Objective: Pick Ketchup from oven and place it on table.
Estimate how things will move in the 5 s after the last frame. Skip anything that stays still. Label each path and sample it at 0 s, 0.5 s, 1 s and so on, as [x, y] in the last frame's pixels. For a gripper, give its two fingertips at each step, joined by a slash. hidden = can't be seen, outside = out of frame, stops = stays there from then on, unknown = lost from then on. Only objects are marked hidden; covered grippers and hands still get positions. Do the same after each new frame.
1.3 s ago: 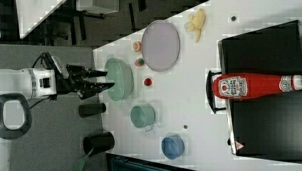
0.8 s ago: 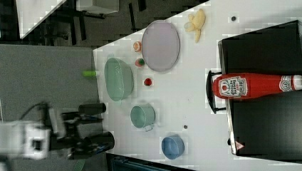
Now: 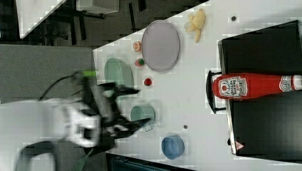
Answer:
red ketchup bottle: [255, 85] [255, 85] [241, 82] [216, 77] [192, 71] [143, 65] [136, 72] [162, 83] [178, 87] [189, 90] [189, 90]
black robot gripper: [140, 91]/[151, 119] [199, 80]/[206, 111] [213, 73]/[219, 105] [193, 69]/[200, 100] [172, 65]/[180, 95] [131, 65]/[142, 86] [128, 75]/[139, 91] [151, 83]/[160, 98] [161, 85]/[170, 100] [158, 86]/[167, 101] [131, 83]/[140, 101]

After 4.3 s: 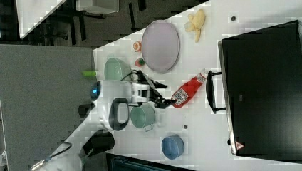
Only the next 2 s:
black robot gripper: [168, 86]/[176, 101] [141, 84]/[150, 101] [114, 82]/[123, 101] [106, 79]/[115, 99] [103, 76]/[113, 96]

